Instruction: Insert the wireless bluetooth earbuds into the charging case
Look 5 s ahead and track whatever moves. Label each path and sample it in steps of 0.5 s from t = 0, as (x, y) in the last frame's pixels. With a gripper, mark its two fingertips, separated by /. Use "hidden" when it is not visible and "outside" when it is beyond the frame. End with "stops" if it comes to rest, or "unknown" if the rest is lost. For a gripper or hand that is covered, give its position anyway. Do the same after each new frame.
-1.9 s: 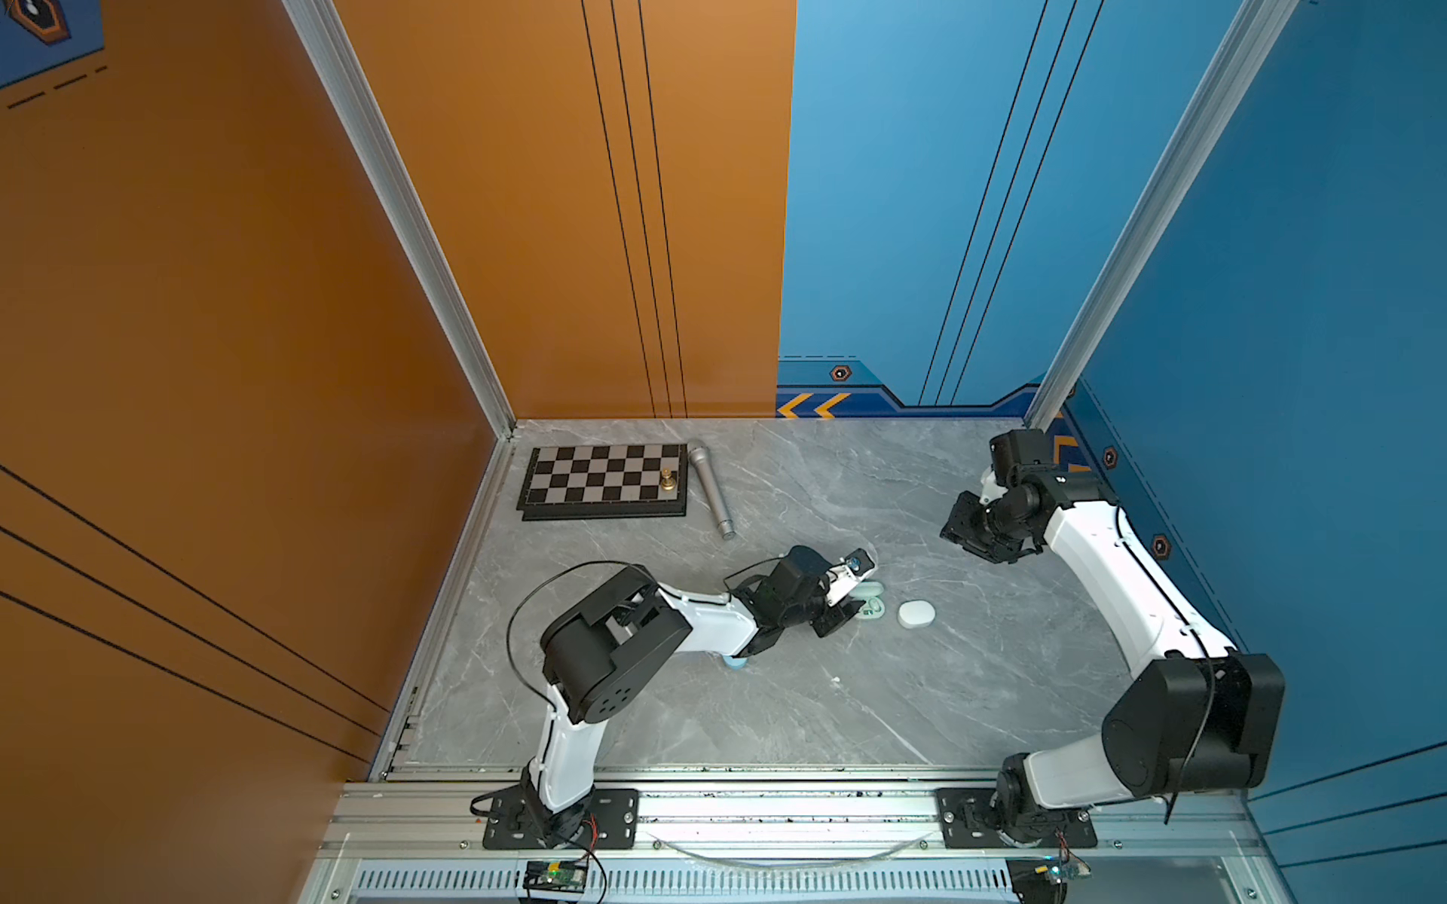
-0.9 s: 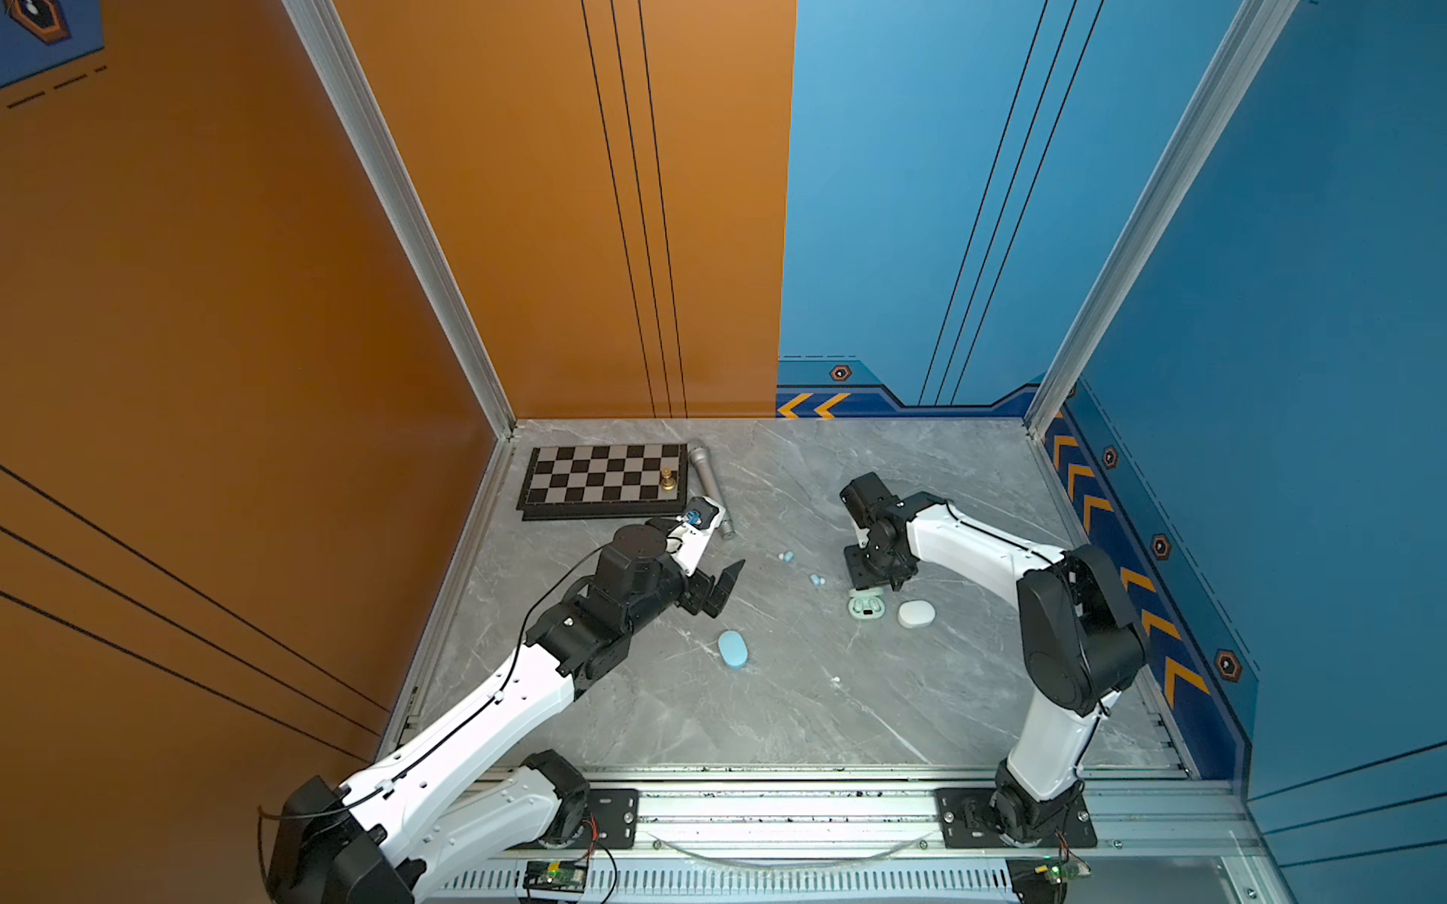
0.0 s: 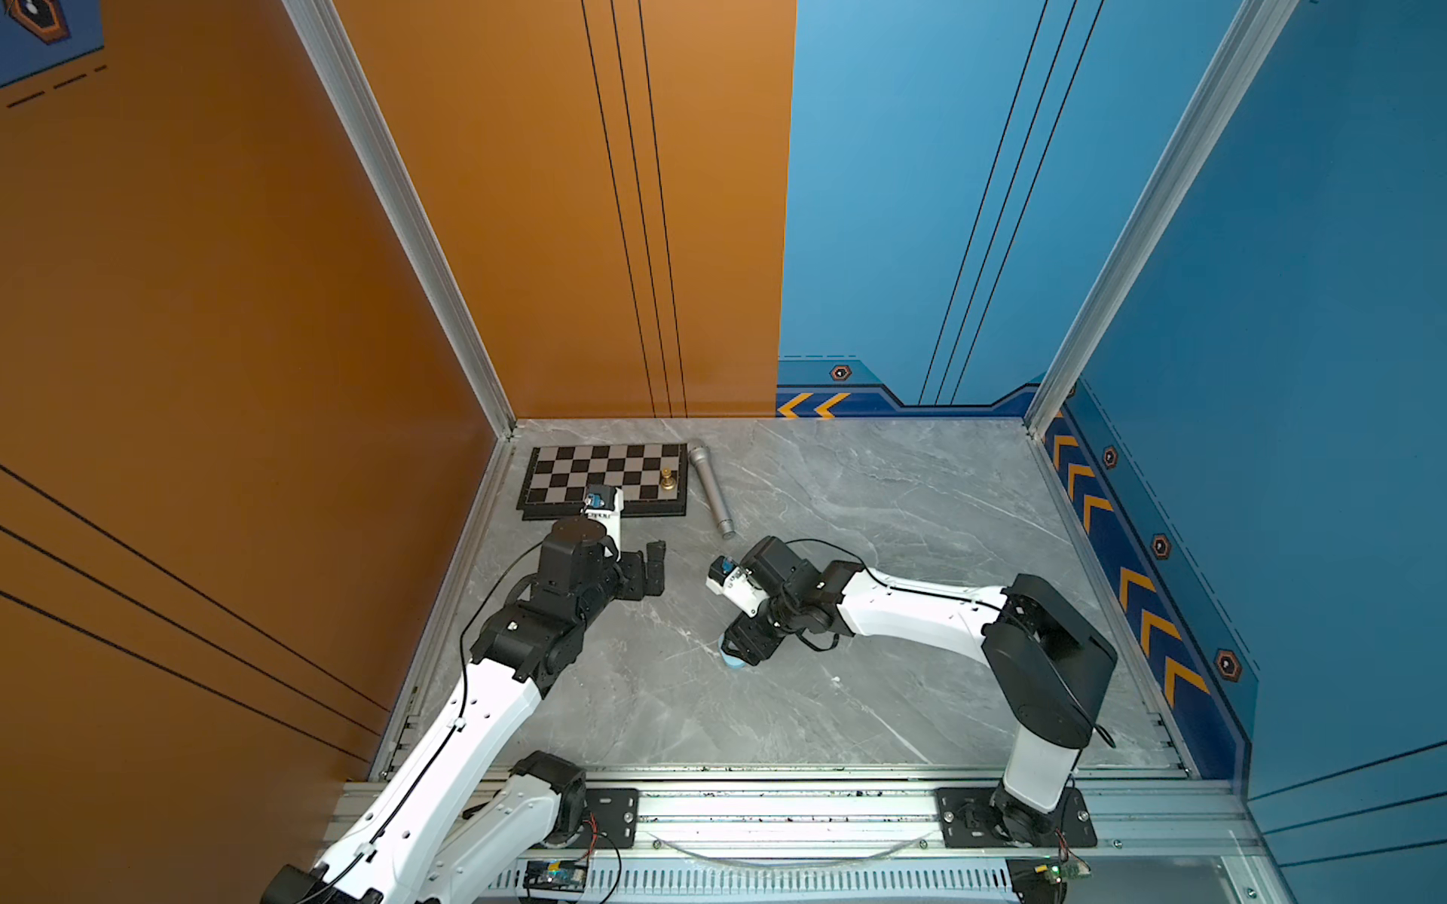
blue charging case: (732, 649) hidden hidden (742, 631) (759, 608) (801, 608) (815, 617) stops
robot's left gripper: (601, 542)/(662, 546) (589, 553)/(651, 559) (589, 557)/(652, 562) (594, 560)/(655, 566) (640, 547)/(691, 574) (752, 603)/(767, 650) (800, 600)/(806, 646) (805, 607)/(807, 643) stops
robot's right gripper: (726, 648)/(748, 622) (716, 654)/(738, 628) (736, 652)/(756, 628) (740, 653)/(753, 636) (762, 615)/(772, 598) (819, 610)/(820, 589) (825, 636)/(822, 614) (818, 638)/(814, 615) stops

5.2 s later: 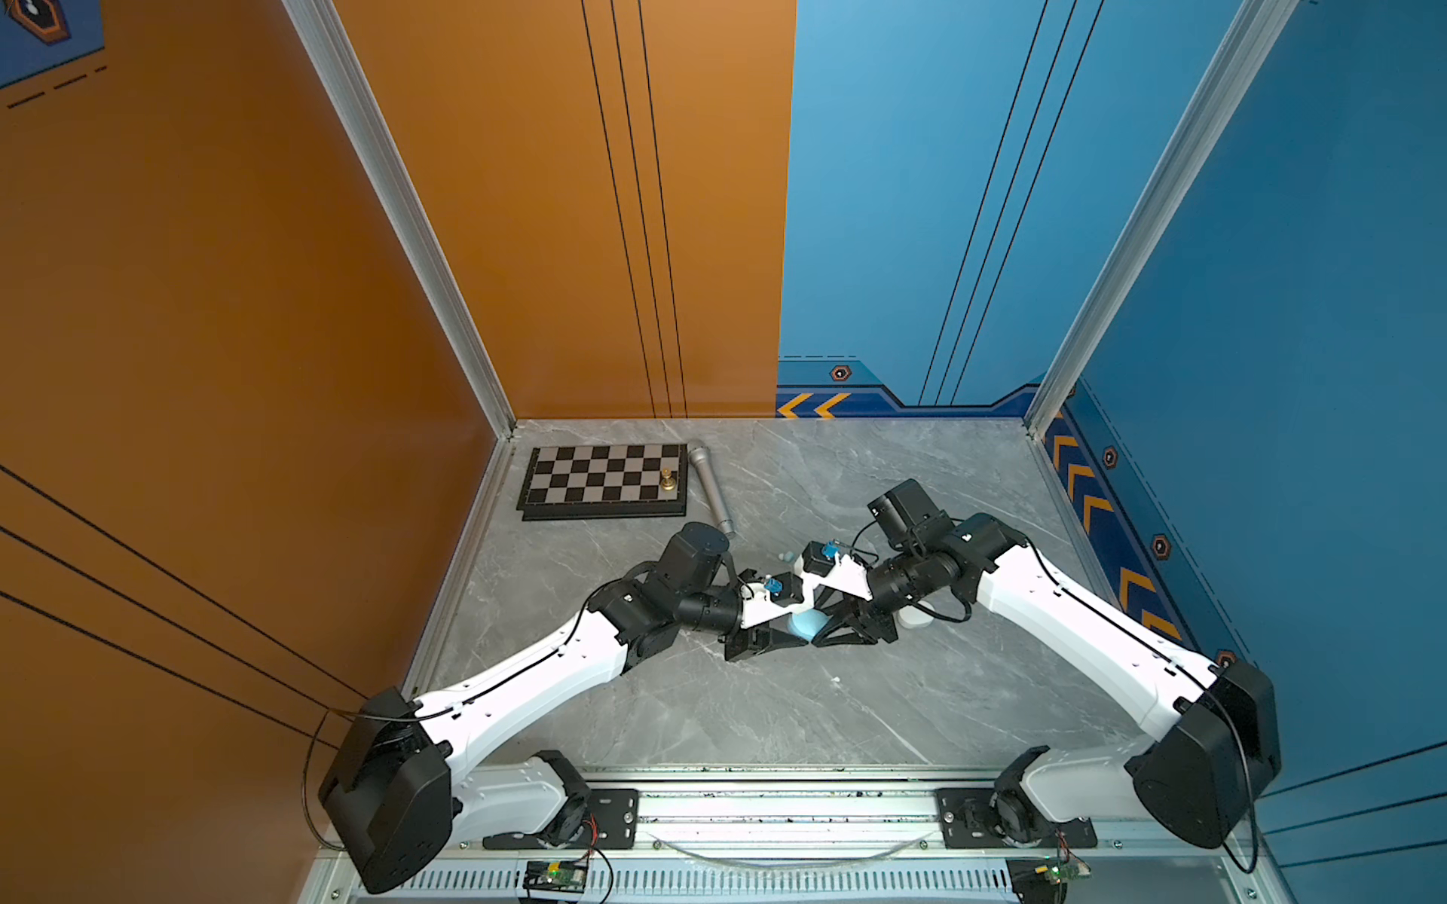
blue charging case: (807, 624) (805, 619) (807, 608) (809, 601) (809, 597) (811, 598) (814, 605) (815, 604) (816, 599) stops
robot's left gripper: (805, 613)/(806, 642) (802, 610)/(805, 639) (802, 601)/(806, 629) (805, 594)/(808, 622) (804, 589)/(808, 617) (799, 593)/(804, 620) (802, 600)/(806, 627) (805, 598)/(809, 624) (807, 590)/(811, 617) stops
robot's right gripper: (814, 641)/(811, 618) (811, 638)/(810, 614) (810, 625)/(812, 600) (811, 617)/(815, 593) (812, 609)/(816, 586) (815, 589)/(822, 567) (817, 579)/(825, 555) (829, 590)/(837, 558) (822, 626)/(828, 588) (820, 618)/(827, 582) (823, 602)/(832, 570)

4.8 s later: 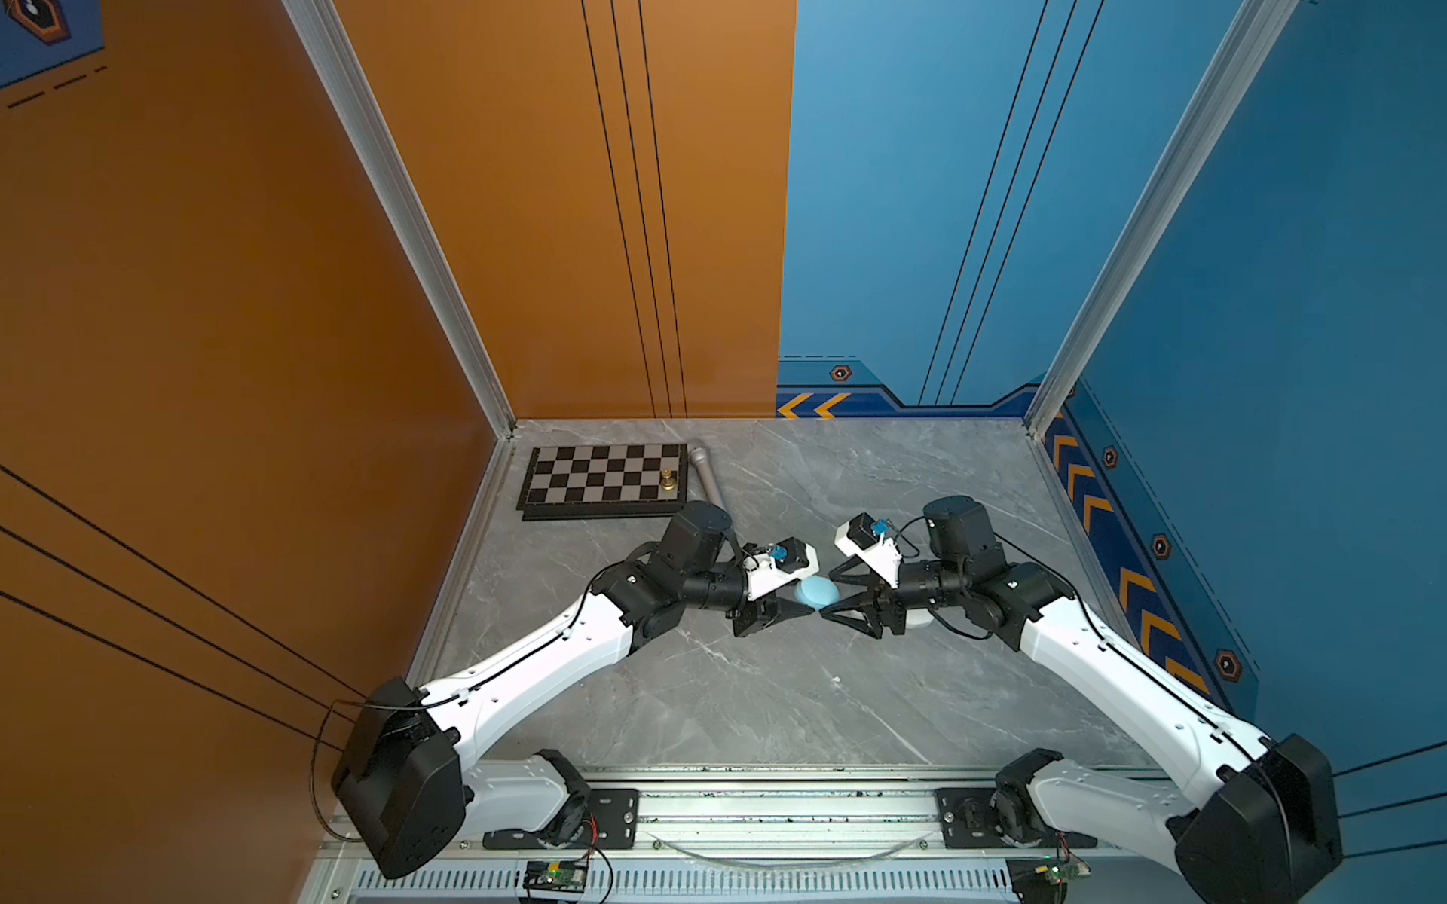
blue charging case: (816, 592) (815, 592) (816, 590) (816, 590) (820, 590) (825, 590) (826, 592) (824, 590) (800, 554) (761, 519) (732, 520)
robot's left gripper: (807, 585)/(812, 611) (805, 589)/(809, 615) (807, 587)/(811, 612) (808, 587)/(812, 613) (810, 586)/(814, 611) (800, 568)/(810, 609) (812, 545)/(820, 577) (822, 562)/(824, 571) (810, 538)/(812, 542) (741, 479)/(744, 483) (713, 506)/(717, 509)
robot's right gripper: (822, 610)/(831, 577) (823, 584)/(834, 553) (824, 578)/(829, 560) (823, 577)/(826, 569) (828, 572)/(829, 568) (835, 577)/(836, 573) (832, 580)/(833, 576) (831, 576)/(833, 571) (833, 583)/(856, 529) (853, 523)/(879, 498) (816, 521)/(844, 524)

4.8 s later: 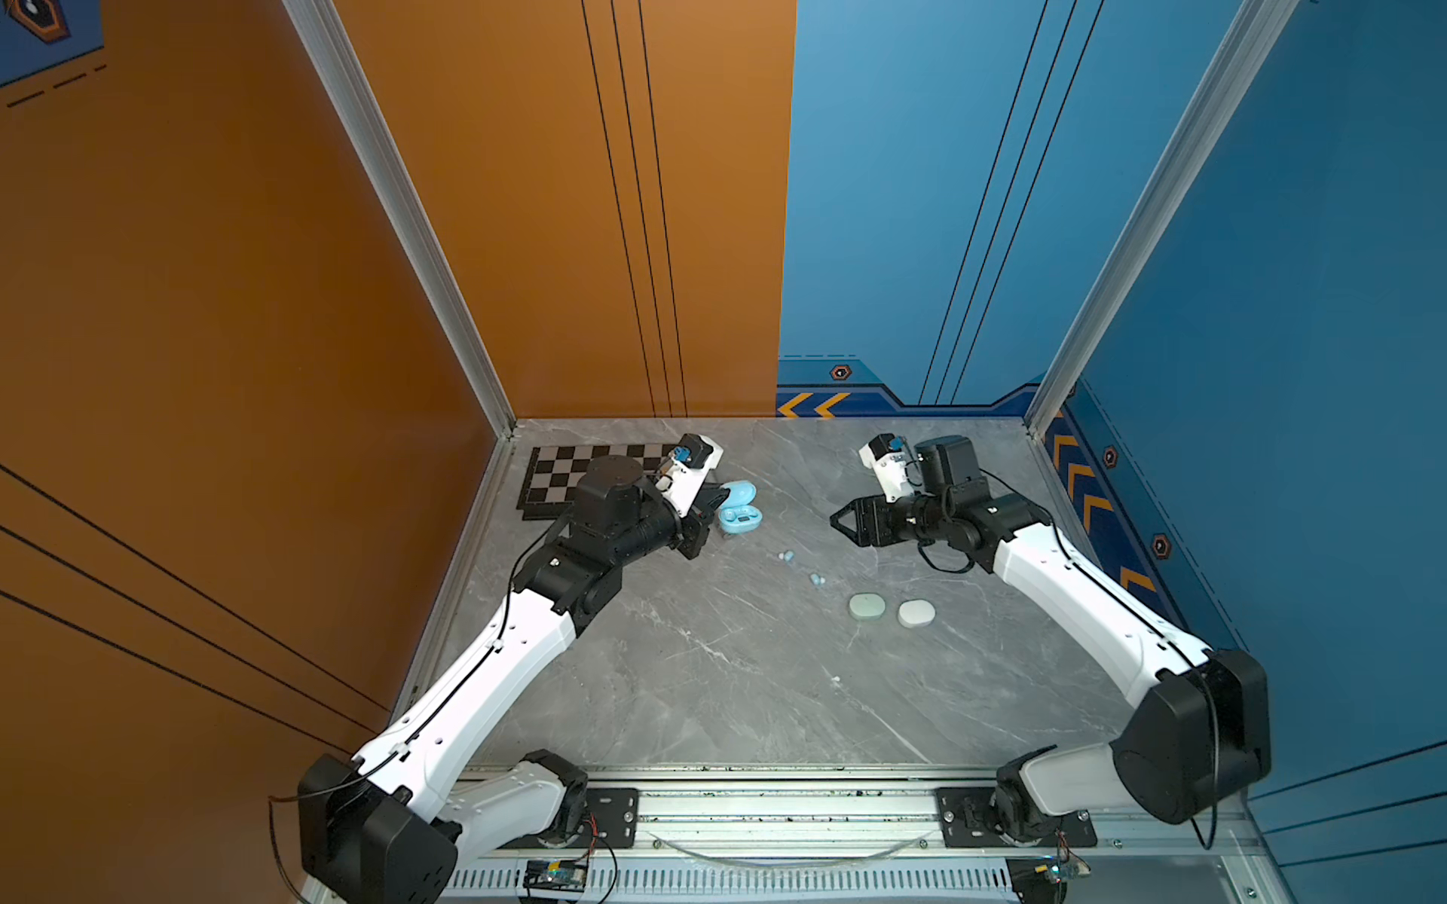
blue charging case: (737, 506) (724, 540) (716, 561) (713, 566) (714, 566) (736, 551) (760, 537) (780, 527) stops
small blue earbud: (785, 556) (785, 556) (785, 556) (782, 555) (782, 549) (790, 533) stops
robot's left gripper: (723, 489)/(727, 492) (707, 527)/(711, 530) (700, 543)/(704, 546) (699, 546)/(703, 549) (698, 547)/(702, 550) (718, 534)/(722, 536) (761, 510)/(764, 513) (772, 506)/(775, 510) stops
robot's right gripper: (832, 522)/(859, 517) (786, 533)/(806, 540) (784, 553)/(797, 560) (783, 549)/(790, 553) (783, 547)/(789, 550) (791, 517)/(797, 518) (798, 524)/(803, 524) (796, 527)/(803, 527) (792, 530)/(803, 530) (790, 526)/(804, 526) (794, 517)/(808, 518)

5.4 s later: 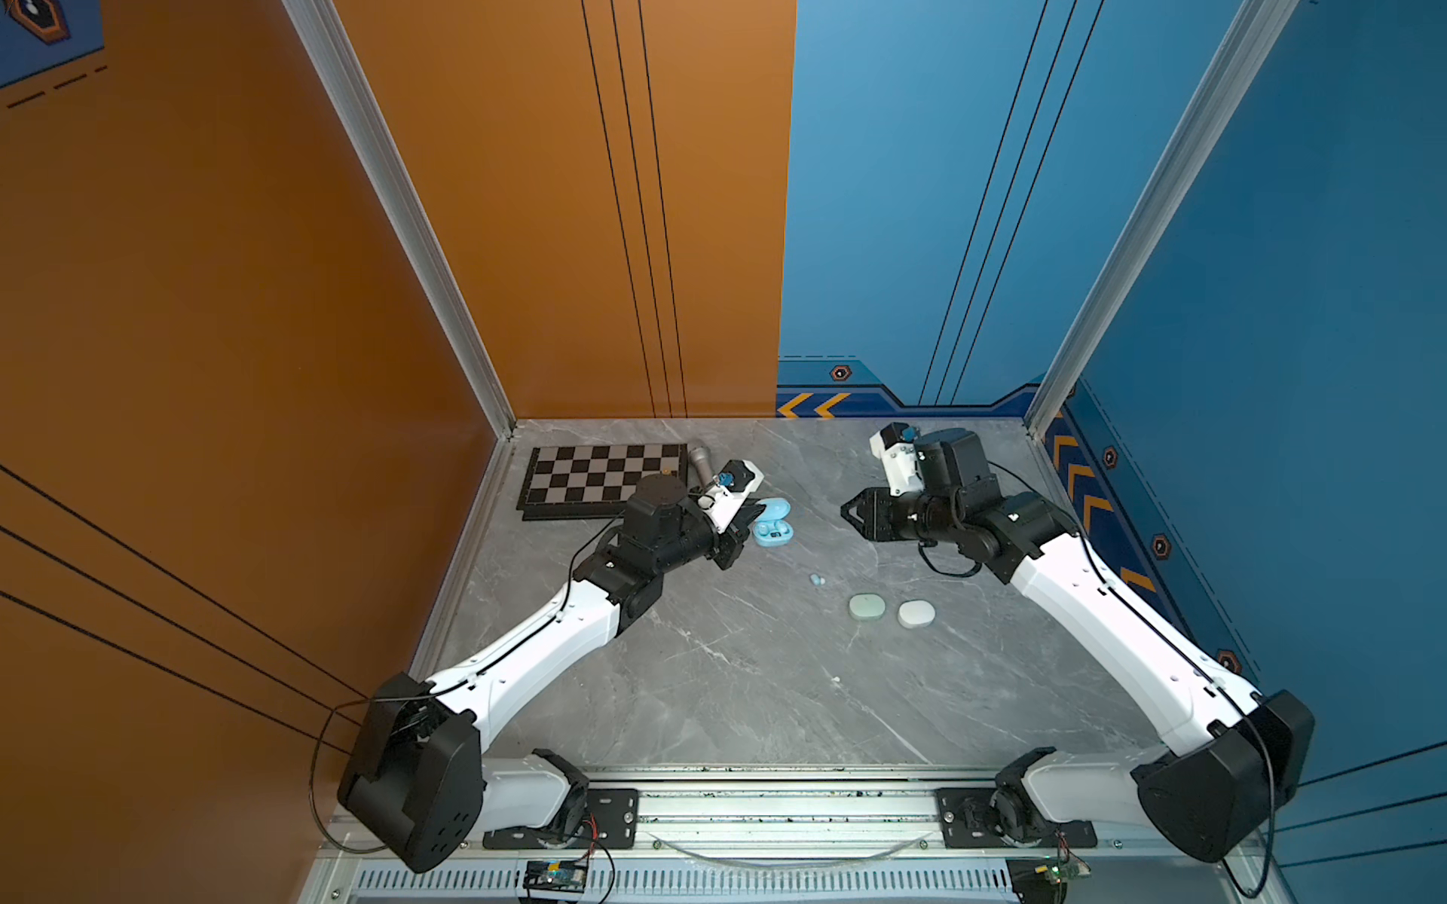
blue charging case: (771, 522) (735, 547) (725, 551) (725, 555) (727, 556) (728, 556) (730, 550) (737, 542) (763, 512) (774, 498) (776, 496)
small blue earbud: (778, 533) (742, 556) (733, 562) (732, 565) (733, 565) (735, 565) (738, 561) (744, 551) (770, 521) hidden hidden
small blue earbud: (816, 579) hidden hidden hidden hidden hidden hidden hidden (805, 495) (798, 495) (786, 496)
robot's left gripper: (759, 503)/(762, 506) (721, 530)/(724, 533) (709, 536)/(712, 539) (709, 539)/(713, 541) (711, 540)/(715, 543) (712, 539)/(716, 542) (714, 536)/(717, 539) (721, 526)/(725, 529) (744, 493)/(748, 495) (763, 475)/(767, 477) (764, 475)/(768, 477)
robot's right gripper: (842, 511)/(857, 511) (807, 573)/(825, 566) (804, 576)/(819, 568) (806, 578)/(815, 573) (807, 577)/(817, 572) (808, 579)/(819, 573) (811, 582)/(821, 577) (811, 570)/(817, 568) (815, 493)/(820, 494) (773, 484)/(777, 486) (765, 490)/(769, 492)

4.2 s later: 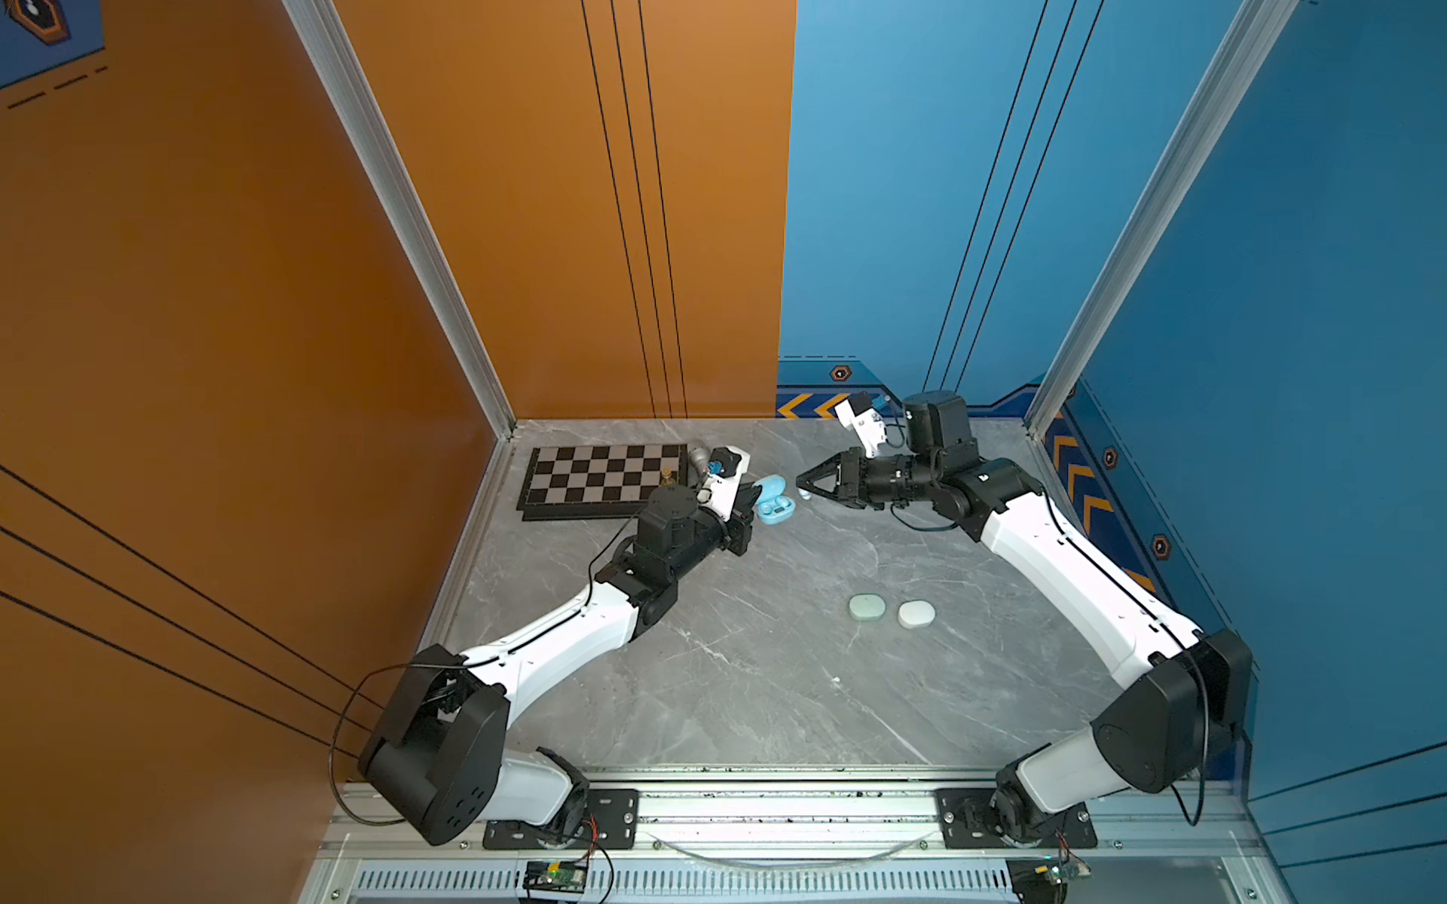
blue charging case: (773, 499) (775, 497) (776, 495) (778, 493) (778, 493) (779, 496) (786, 515) (792, 534) (812, 589) (814, 605) (814, 607)
small blue earbud: (780, 508) hidden hidden hidden hidden hidden hidden (803, 549) (819, 600) (821, 616) (821, 618)
small blue earbud: (805, 495) (793, 496) (781, 497) (771, 498) (771, 500) (775, 508) (782, 527) (790, 545) (808, 600) (812, 616) (810, 618)
robot's left gripper: (757, 486)/(760, 488) (764, 475)/(767, 478) (764, 475)/(768, 477) (764, 476)/(768, 478) (764, 477)/(768, 480) (763, 477)/(767, 480) (750, 481)/(754, 484) (775, 508)/(778, 511) (808, 578)/(810, 582) (808, 587)/(811, 590) (791, 583)/(810, 605)
robot's right gripper: (799, 482)/(802, 483) (766, 491)/(770, 492) (765, 488)/(769, 490) (769, 490)/(773, 492) (770, 488)/(778, 491) (774, 482)/(783, 485) (801, 466)/(812, 470) (849, 483)/(862, 489) (891, 530)/(923, 546) (894, 547)/(929, 560) (881, 553)/(916, 562)

